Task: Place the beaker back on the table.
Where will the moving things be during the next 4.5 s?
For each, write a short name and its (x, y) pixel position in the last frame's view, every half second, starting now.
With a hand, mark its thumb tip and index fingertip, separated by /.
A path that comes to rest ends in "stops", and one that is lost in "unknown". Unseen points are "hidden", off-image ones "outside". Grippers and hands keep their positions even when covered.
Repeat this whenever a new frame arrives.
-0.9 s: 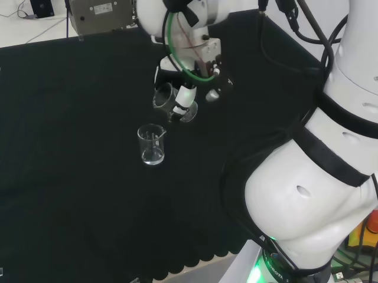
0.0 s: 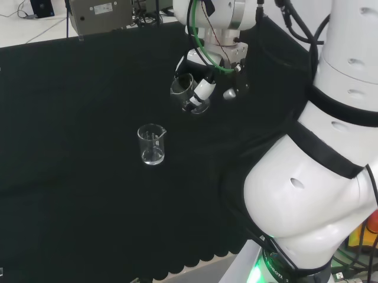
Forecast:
clear glass beaker: (190, 94) (180, 97) (168, 96) (166, 97) (163, 99) (163, 101) (163, 102) (167, 102) stops
robot hand: (186, 108)/(177, 81) (177, 110)/(167, 83) (166, 108)/(158, 84) (163, 108)/(156, 85) (161, 108)/(154, 86) (161, 110)/(154, 87) (163, 111)/(154, 87) (167, 107)/(156, 85) (169, 106)/(156, 83) (167, 102)/(154, 73)

